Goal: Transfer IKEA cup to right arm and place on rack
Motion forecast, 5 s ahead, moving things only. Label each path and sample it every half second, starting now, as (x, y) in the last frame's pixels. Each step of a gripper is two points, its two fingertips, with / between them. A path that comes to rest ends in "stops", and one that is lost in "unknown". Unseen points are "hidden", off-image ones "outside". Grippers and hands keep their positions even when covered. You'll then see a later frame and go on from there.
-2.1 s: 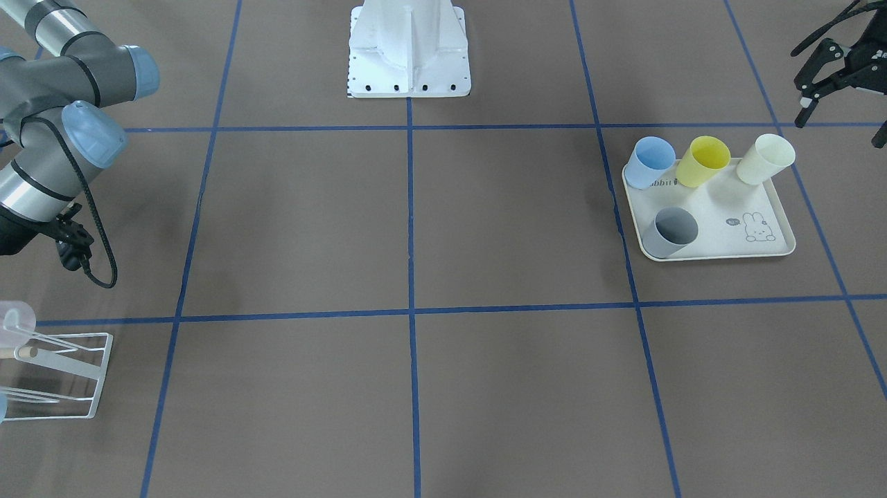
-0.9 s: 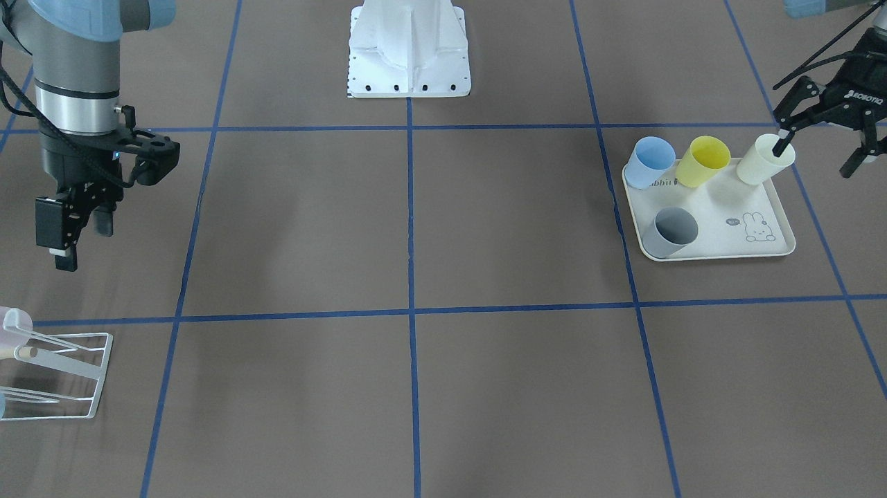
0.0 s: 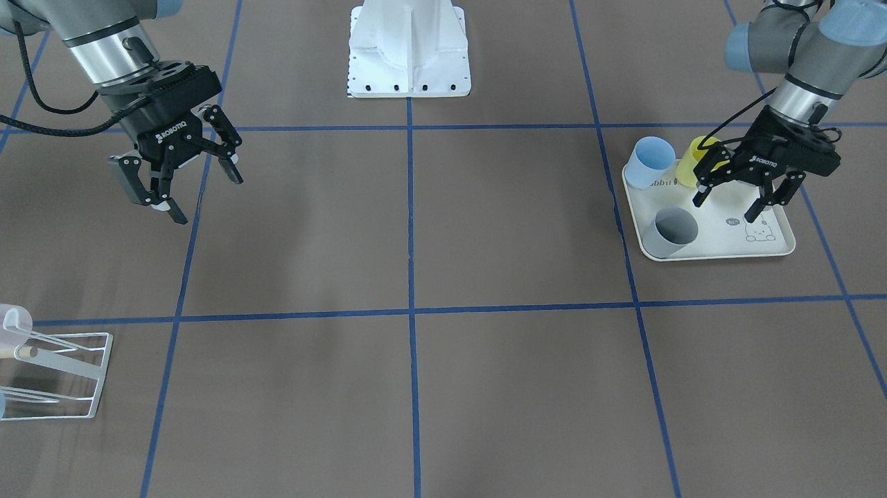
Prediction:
grey cup: (669, 232) (669, 232) (669, 232) (668, 231) (673, 230) (644, 206) (573, 158) (501, 111) (466, 103) (436, 98) (416, 97)
robot's left gripper: (746, 226)/(697, 211) (740, 240)/(695, 228) (716, 241)/(686, 232) (698, 238)/(693, 236) (705, 232)/(704, 232) (696, 201)/(696, 201) (609, 150)/(608, 149) (506, 112)/(506, 112) (463, 101)/(462, 101) (448, 103)/(447, 103) (449, 112)/(448, 111)
robot's right gripper: (243, 181)/(193, 218) (272, 163)/(227, 204) (272, 163)/(226, 203) (270, 164)/(225, 204) (272, 164)/(227, 204) (304, 174)/(266, 216) (362, 167)/(336, 212) (398, 133)/(377, 177) (403, 119)/(386, 163) (411, 108)/(395, 153) (413, 101)/(398, 145)

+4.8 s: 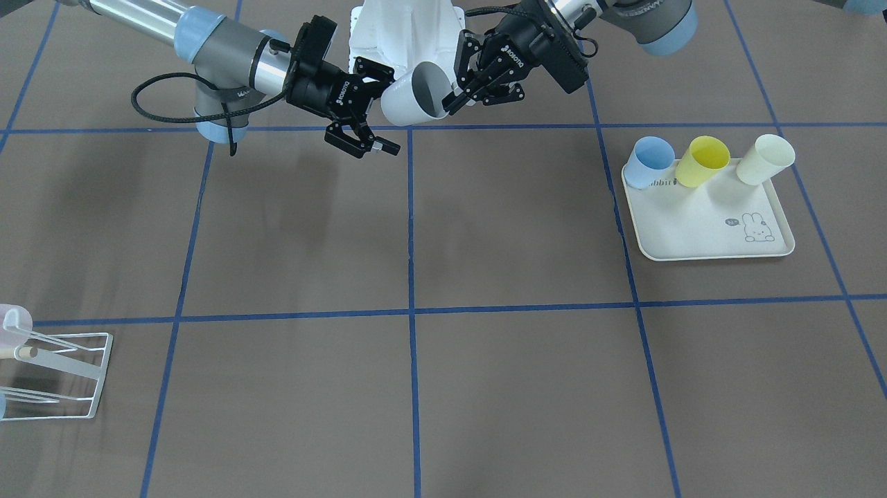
grey cup: (416, 95) (416, 100) (417, 104) (418, 103) (411, 116) (386, 161) (363, 203) hidden hidden hidden hidden
robot's left gripper: (448, 109)/(448, 108) (450, 117)/(449, 116) (450, 119)/(449, 118) (451, 118)/(450, 118) (460, 121)/(446, 110) (530, 138)/(489, 106) (661, 138)/(613, 110) (784, 137)/(726, 112) (861, 139)/(798, 115) (876, 137)/(812, 114) (876, 135)/(813, 111)
robot's right gripper: (413, 104)/(397, 149) (414, 97)/(399, 142) (414, 96)/(400, 140) (417, 95)/(404, 134) (415, 101)/(404, 134) (402, 133)/(388, 165) (361, 190)/(339, 220) (253, 222)/(223, 248) (21, 251)/outside outside outside

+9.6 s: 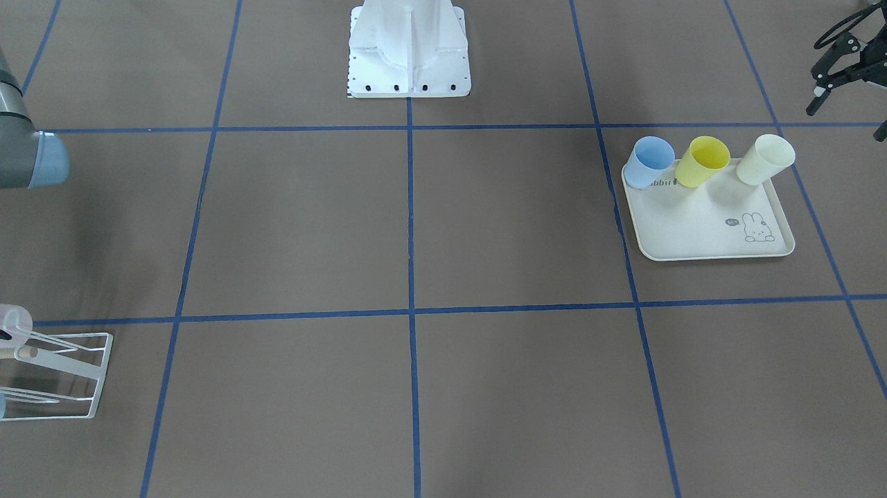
robot's left gripper: (875, 139)/(812, 115) (875, 139)/(812, 115) (875, 138)/(812, 115) (875, 139)/(812, 115) (875, 138)/(812, 115) (878, 138)/(814, 115) (882, 141)/(819, 121) outside/(839, 145) (861, 178)/(808, 165) (828, 173)/(781, 159) (816, 165)/(778, 153)
robot's right gripper: outside outside outside outside outside outside (51, 281)/outside (137, 216)/(74, 257) (179, 192)/(124, 233) stops

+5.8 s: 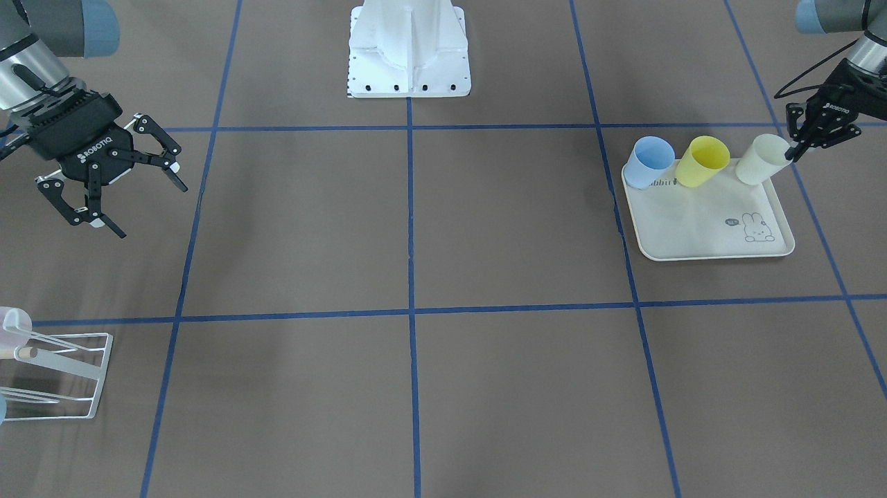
cream white cup: (764, 159) (768, 148) (772, 137) (736, 114) (651, 74) (553, 46) (472, 40) (453, 49) (434, 58) (418, 65) (416, 64)
robot's left gripper: (794, 161)/(790, 160) (793, 158)/(792, 158) (817, 146)/(816, 146) (787, 108)/(786, 108) (697, 74)/(696, 74) (552, 54)/(551, 53) (496, 52)/(495, 51) (467, 62)/(466, 61) (455, 78)/(455, 77) stops
robot's right gripper: (182, 191)/(126, 232) (185, 191)/(130, 233) (220, 182)/(171, 227) (276, 163)/(241, 210) (361, 126)/(337, 172) (391, 85)/(374, 132) (401, 73)/(388, 120) (405, 65)/(395, 110) (405, 58)/(395, 102) stops

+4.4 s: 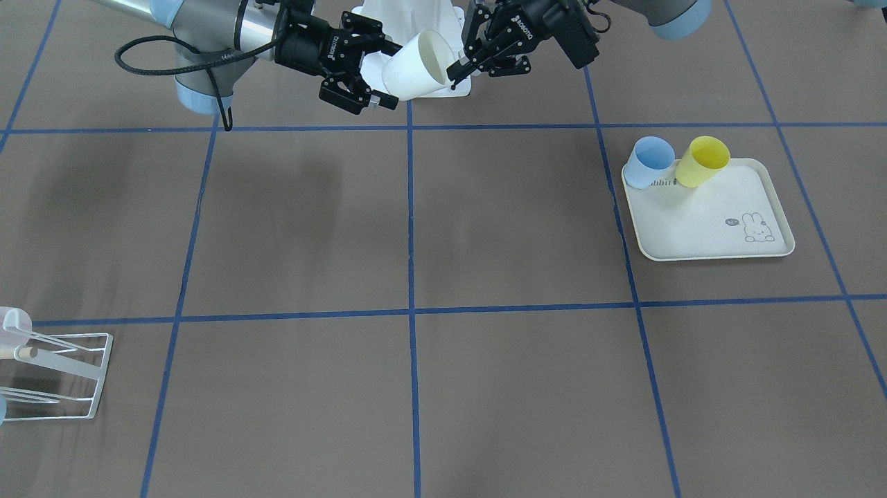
cream white cup: (419, 65) (417, 64) (415, 63) (411, 69) (407, 79) (403, 89) (373, 132) (325, 196) hidden hidden hidden
robot's left gripper: (451, 78)/(451, 77) (450, 76)/(449, 75) (448, 75)/(447, 74) (447, 74)/(447, 73) (451, 77)/(443, 68) (475, 88)/(442, 55) (546, 114)/(501, 83) (696, 130)/(641, 105) (833, 130)/(769, 106) (850, 129)/(785, 106) (850, 129)/(785, 106)
robot's right gripper: (405, 58)/(395, 102) (405, 58)/(395, 103) (404, 59)/(395, 103) (403, 73)/(396, 104) (402, 76)/(394, 106) (397, 84)/(389, 113) (364, 143)/(351, 173) (277, 221)/(256, 251) (111, 292)/(81, 323) outside outside

